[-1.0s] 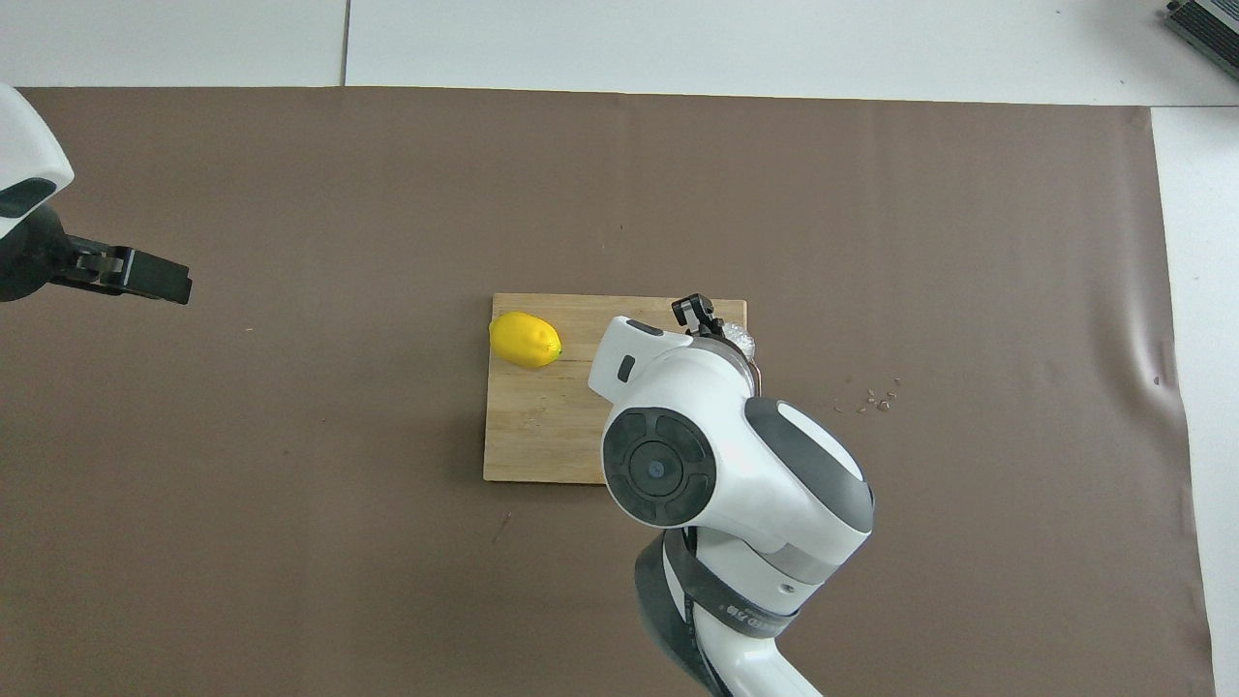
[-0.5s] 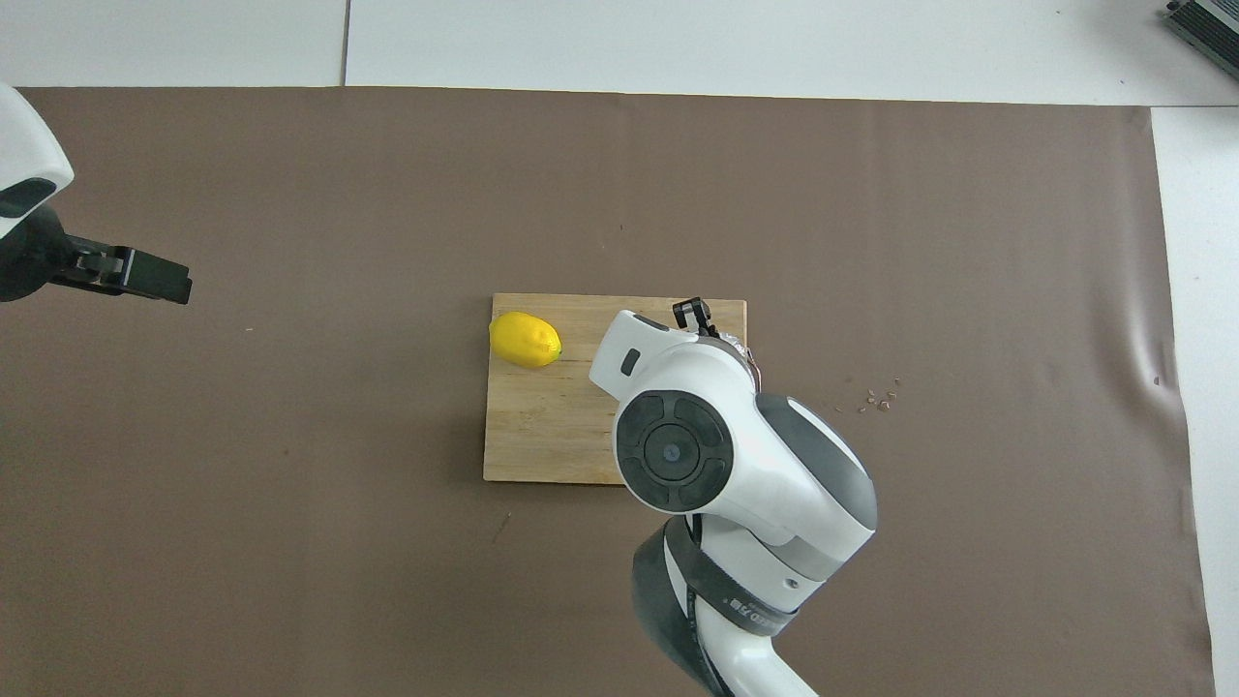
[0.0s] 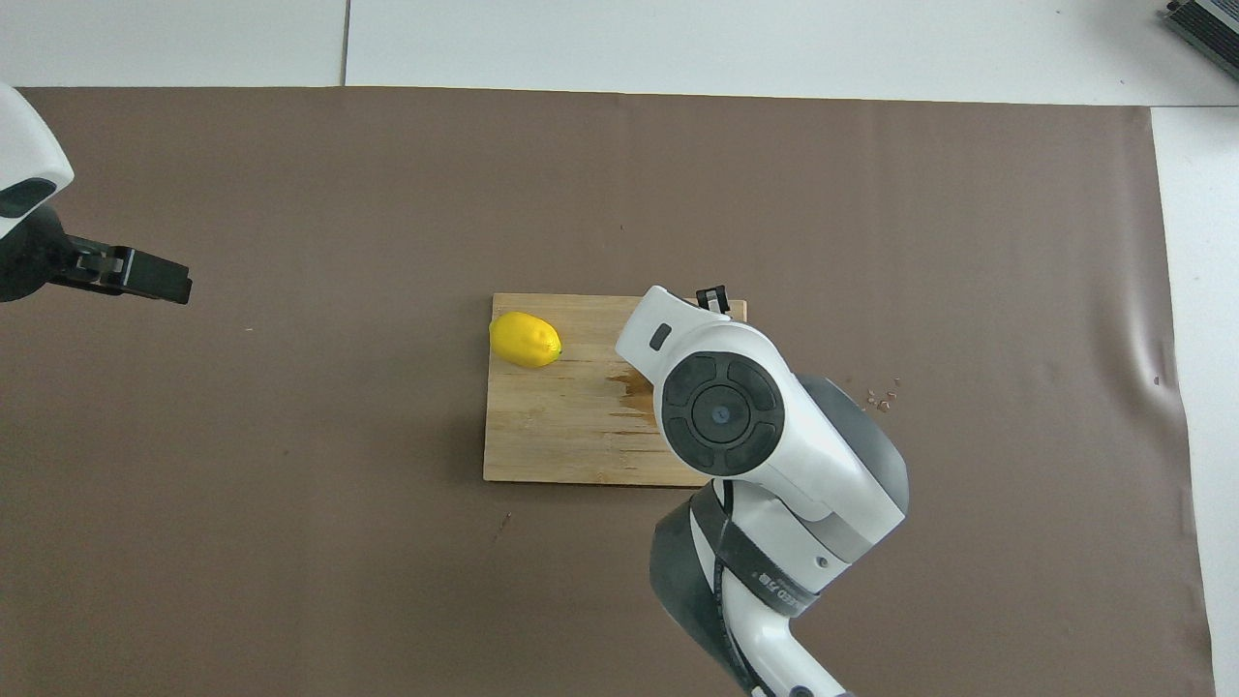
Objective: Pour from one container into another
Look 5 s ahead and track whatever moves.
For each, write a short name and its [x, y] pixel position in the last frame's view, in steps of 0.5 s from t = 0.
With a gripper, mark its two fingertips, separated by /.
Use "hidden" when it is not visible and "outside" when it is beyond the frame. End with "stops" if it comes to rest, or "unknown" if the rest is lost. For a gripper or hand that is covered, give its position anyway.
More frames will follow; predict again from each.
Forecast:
small clear glass cup: hidden hidden [769, 329] [818, 321] [894, 322] [939, 341] [952, 366] [950, 385] [948, 395] stops
robot's right gripper: [722, 327]/[732, 368] [730, 327]/[735, 370] [751, 319]/[753, 362] [830, 294]/[833, 336] [893, 300]/[895, 340] [936, 323]/[938, 361] [940, 346]/[943, 382] [942, 372]/[945, 407] [938, 379]/[942, 420] [947, 363]/[952, 430] [982, 345]/[977, 418]

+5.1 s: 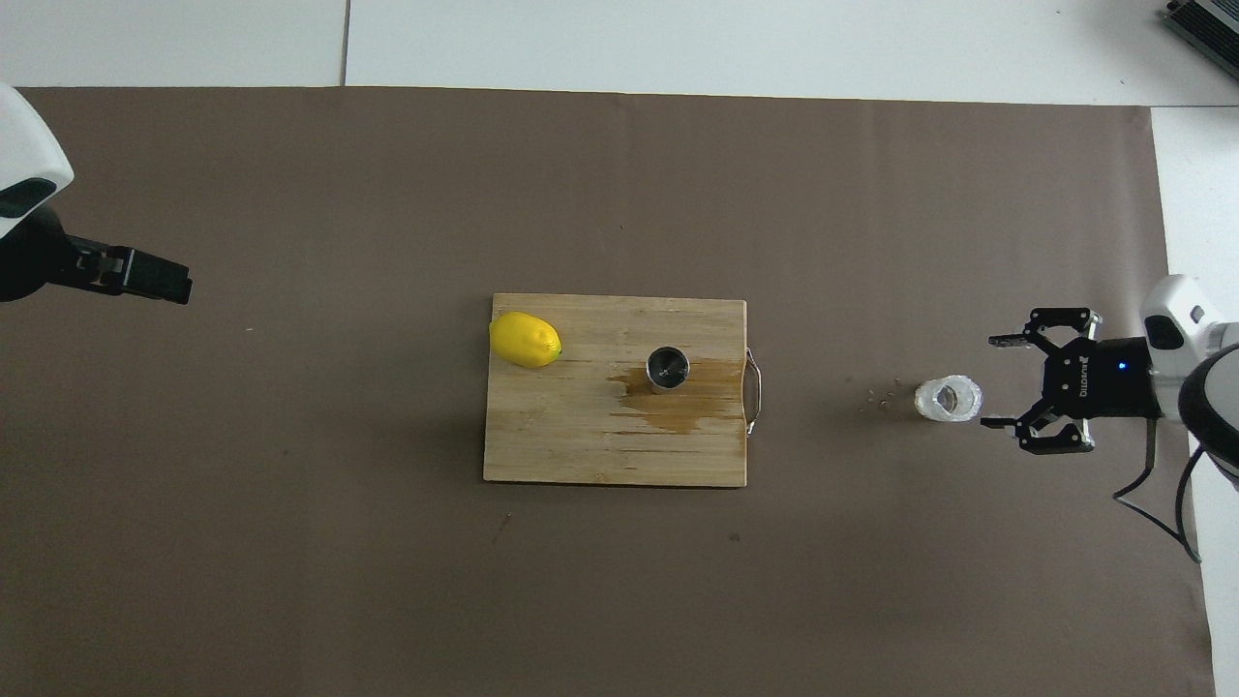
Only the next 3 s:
robot's right gripper: [991, 344]/[983, 418] [1029, 316]/[988, 388] [1085, 285]/[998, 321] [1114, 305]/[1013, 297] [1096, 325]/[995, 312] [1100, 323]/[999, 310] [1130, 318]/[1029, 300]

